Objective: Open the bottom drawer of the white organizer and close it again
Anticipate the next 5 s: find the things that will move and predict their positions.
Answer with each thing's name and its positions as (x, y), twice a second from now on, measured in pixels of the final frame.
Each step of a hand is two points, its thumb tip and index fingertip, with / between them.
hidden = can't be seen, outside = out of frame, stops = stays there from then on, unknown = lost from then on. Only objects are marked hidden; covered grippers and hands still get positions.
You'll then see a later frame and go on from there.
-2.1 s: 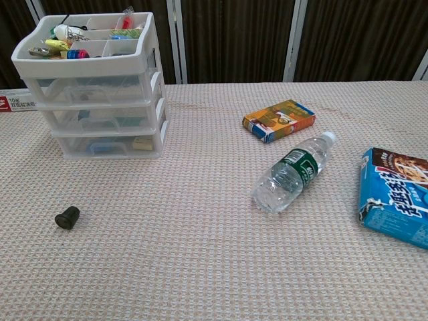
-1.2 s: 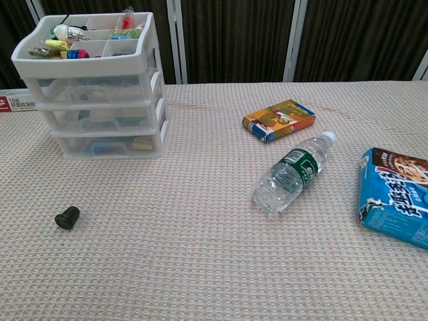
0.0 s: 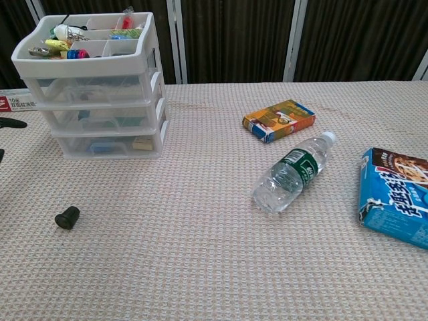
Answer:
left robot hand: (2, 151)/(25, 125) (58, 143)/(74, 124) (87, 144)/(100, 128) (100, 142)/(115, 132) (100, 141)/(114, 131) (98, 140)/(111, 131) (108, 136)/(120, 130) (110, 137)/(124, 131) (111, 139)/(127, 134) (97, 150)/(118, 143) (79, 144)/(104, 132)

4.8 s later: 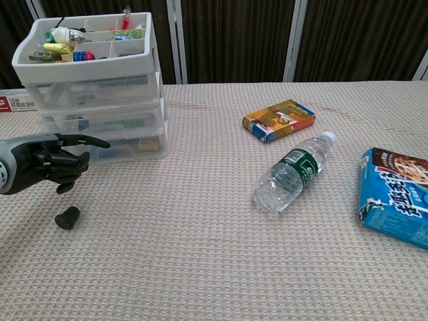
translucent drawer with green card: (104, 118) (104, 118) (104, 118) (104, 120) (102, 125) (98, 135) (96, 144) stops
left robot hand: (86, 154)/(108, 146) (68, 129)/(98, 110) (61, 127)/(90, 112) (56, 131)/(83, 120) (54, 133)/(76, 133) (51, 141)/(71, 148) (47, 150)/(69, 158) (51, 167)/(74, 123) (27, 184)/(48, 138) (20, 218)/(50, 183) (25, 233)/(64, 204)

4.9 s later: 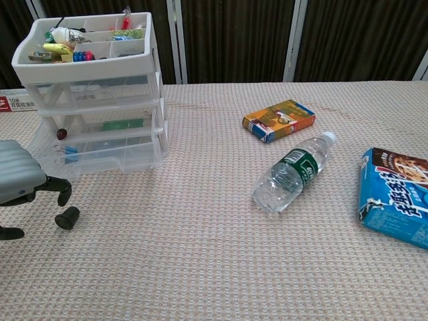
small black rubber cap: (68, 218) (68, 218) (68, 218) (68, 216) (68, 215) (74, 201) (82, 158) (85, 128) (90, 153) stops
left robot hand: (22, 234)/(61, 204) (37, 231)/(77, 204) (51, 229)/(84, 207) (60, 224)/(78, 211) (64, 220)/(74, 212) (69, 206)/(79, 198) (77, 163)/(86, 156) (78, 128)/(90, 119) (76, 130)/(100, 110) (53, 165)/(102, 165) (43, 201)/(99, 208)

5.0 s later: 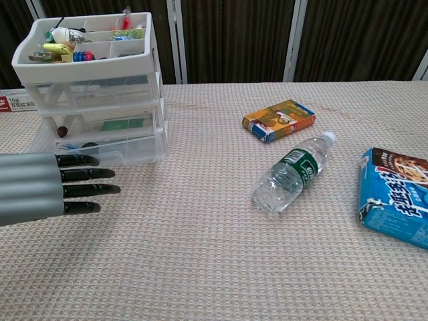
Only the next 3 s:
translucent drawer with green card: (98, 141) (98, 136) (98, 128) (99, 121) (102, 116) stops
small black rubber cap: (90, 152) (90, 148) (87, 138) (87, 129) (90, 123) stops
left robot hand: (43, 201)/(99, 208) (47, 194)/(105, 199) (46, 187)/(97, 187) (48, 178)/(92, 175) (49, 168)/(88, 166) (48, 162)/(89, 160) (0, 104)/(35, 82)

